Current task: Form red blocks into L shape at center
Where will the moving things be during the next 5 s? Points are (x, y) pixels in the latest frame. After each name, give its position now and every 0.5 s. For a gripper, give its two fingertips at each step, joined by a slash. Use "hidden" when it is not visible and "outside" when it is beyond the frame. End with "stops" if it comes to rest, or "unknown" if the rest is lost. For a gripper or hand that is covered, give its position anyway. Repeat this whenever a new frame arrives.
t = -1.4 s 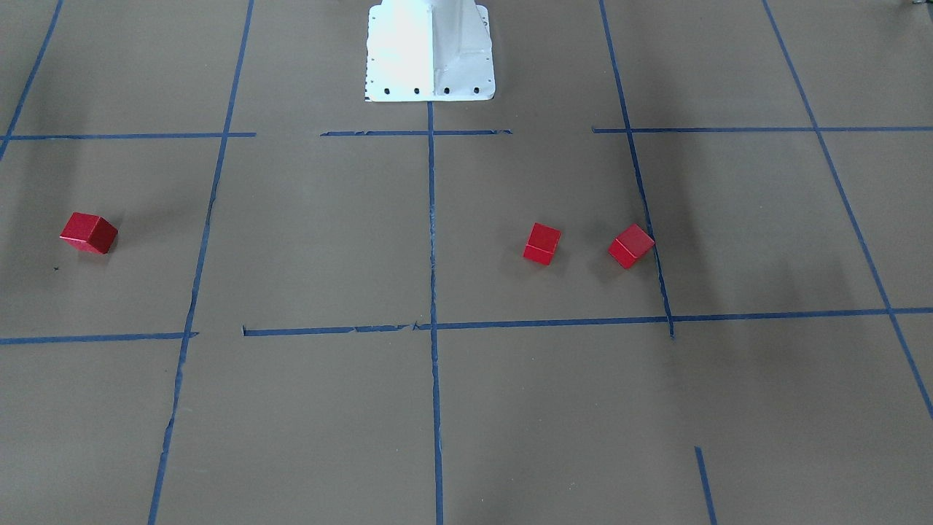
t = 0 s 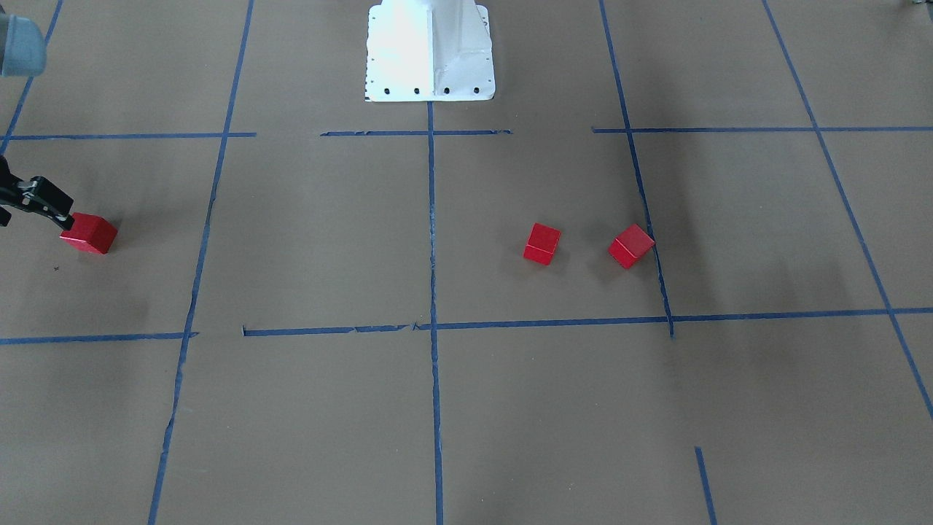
red block: (89, 233) (89, 233) (89, 233) (101, 234) (144, 235) (188, 236) (255, 231) (340, 223) (425, 214) (439, 213) (439, 213)
robot's right gripper: (70, 233)/(12, 230) (104, 246)/(50, 243) (107, 246)/(54, 243) (119, 238)/(68, 237) (118, 239)/(88, 239) (172, 235)/(141, 239) (305, 229)/(274, 235) (416, 223)/(386, 225) (453, 215)/(425, 216) (455, 214)/(423, 215) (457, 221)/(406, 222)

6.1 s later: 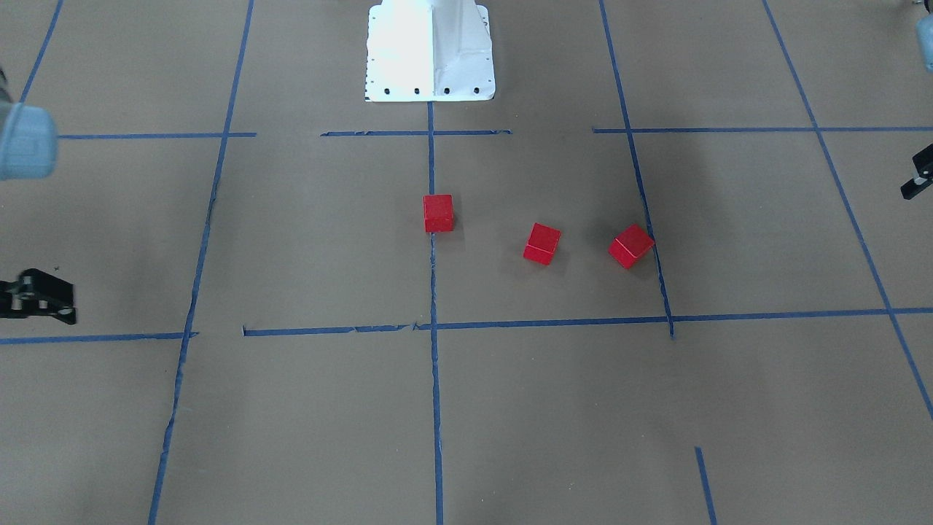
robot's left gripper: outside/(907, 193) (813, 217)/(757, 192) (645, 229)/(590, 212) (575, 247)/(525, 236) (568, 251)/(520, 240) (560, 251)/(517, 242) (531, 251)/(501, 247) (470, 267)/(440, 267) (452, 254)/(422, 255) stops
robot's right gripper: (81, 324)/(5, 347) outside outside stops

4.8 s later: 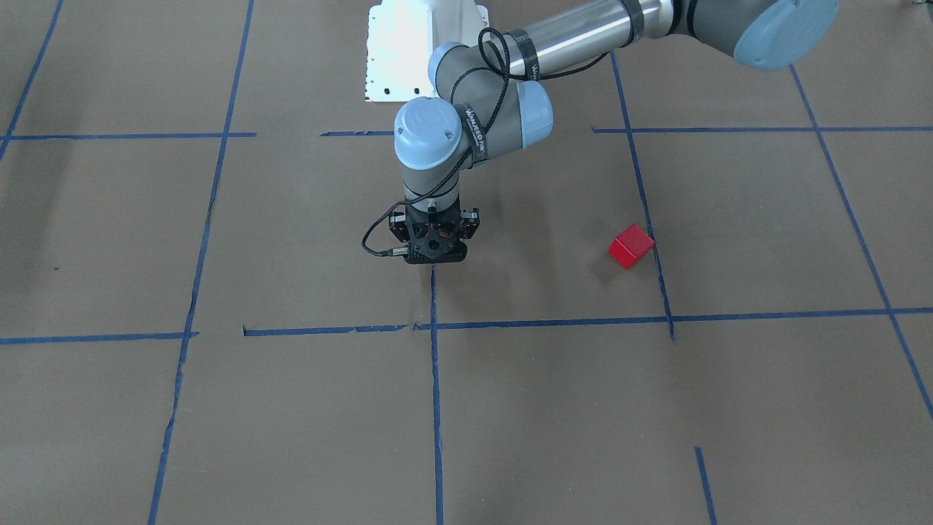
robot's left gripper: (451, 248)/(421, 250) (454, 248)/(425, 250) (458, 247)/(428, 249) (458, 246)/(429, 248) (453, 241)/(424, 244) (454, 241)/(425, 243) (454, 241)/(425, 243) (451, 240)/(416, 242) (458, 241)/(411, 243) (492, 247)/(438, 246) (592, 252)/(537, 237)

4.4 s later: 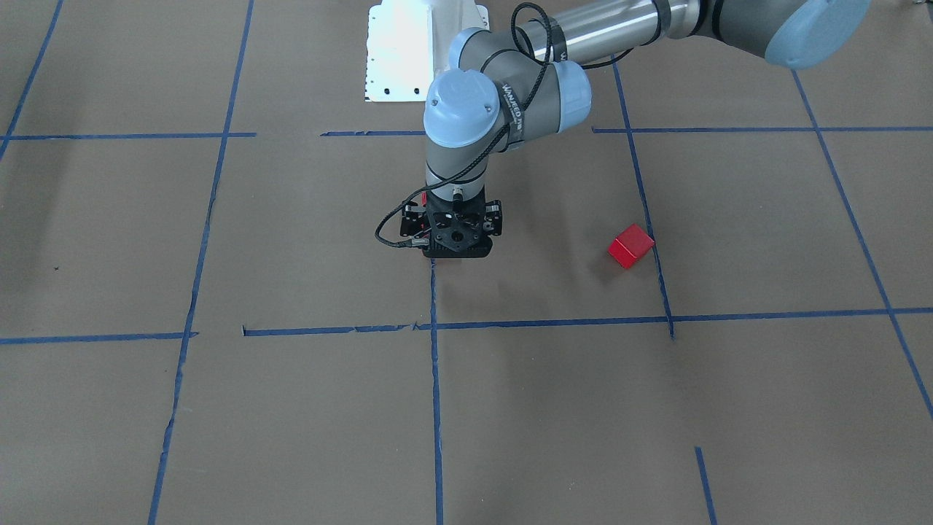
red block: (631, 246) (631, 246) (631, 246) (631, 246) (631, 246) (631, 246) (630, 246) (622, 243) (606, 238) (551, 223) (523, 222)
robot's left gripper: (479, 247)/(425, 247) (579, 248)/(524, 237) (637, 266)/(589, 236) (659, 265)/(615, 232) (656, 264)/(614, 231) (648, 259)/(607, 227) (647, 259)/(607, 228) (640, 255)/(613, 236) (626, 243)/(596, 235) (568, 218)/(542, 228) (519, 206)/(502, 225)

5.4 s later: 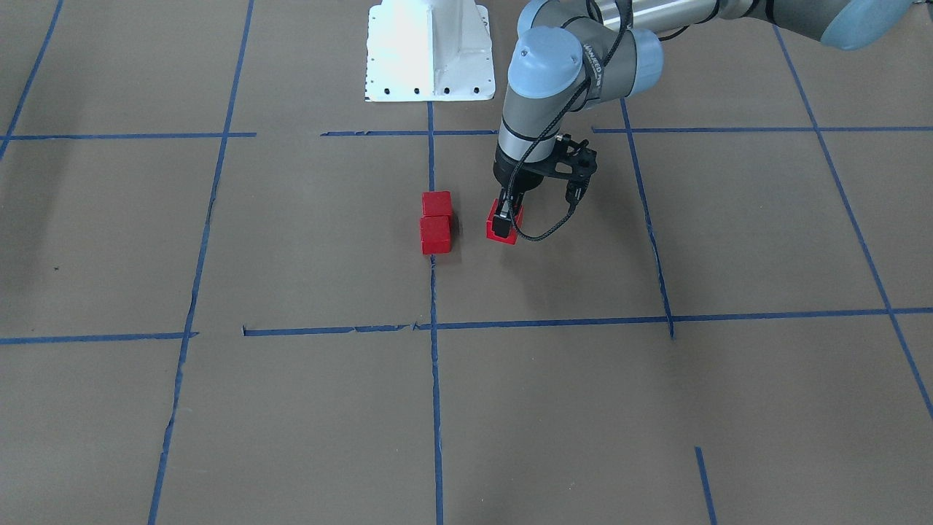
red block: (504, 225) (493, 228) (481, 232) (472, 235) (472, 235) (471, 235) (470, 236) (468, 235) (466, 233) stops
robot's left gripper: (510, 213)/(501, 236) (490, 220)/(481, 244) (479, 227)/(472, 250) (478, 226)/(472, 250) (477, 226)/(473, 251) (470, 225)/(469, 250) (470, 227)/(471, 252) (470, 228)/(472, 253) (468, 224)/(470, 250) stops

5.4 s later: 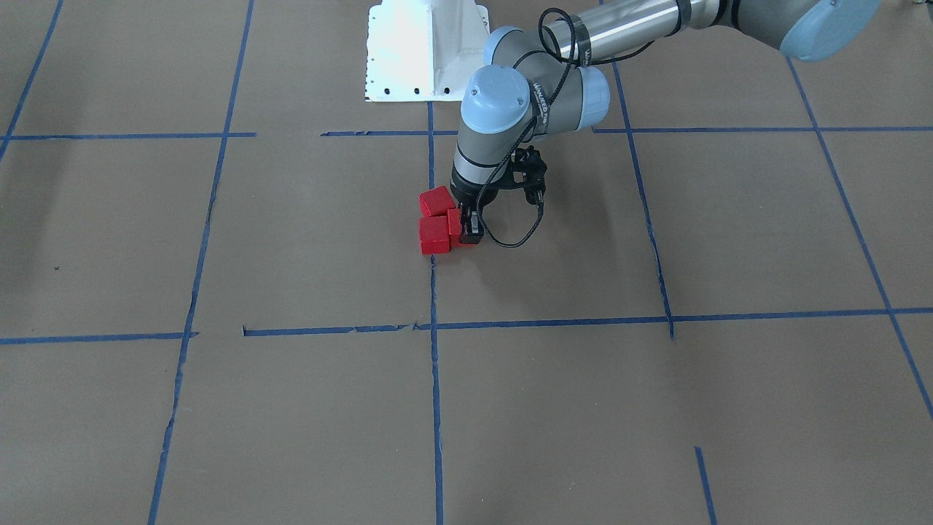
robot's left gripper: (463, 219)/(465, 244) (469, 227)/(472, 253) (469, 227)/(472, 253) (465, 222)/(467, 248) (466, 207)/(462, 248) (473, 200)/(466, 245) (533, 199)/(516, 243) (622, 217)/(591, 254) (729, 246)/(688, 272) (879, 258)/(824, 265) outside

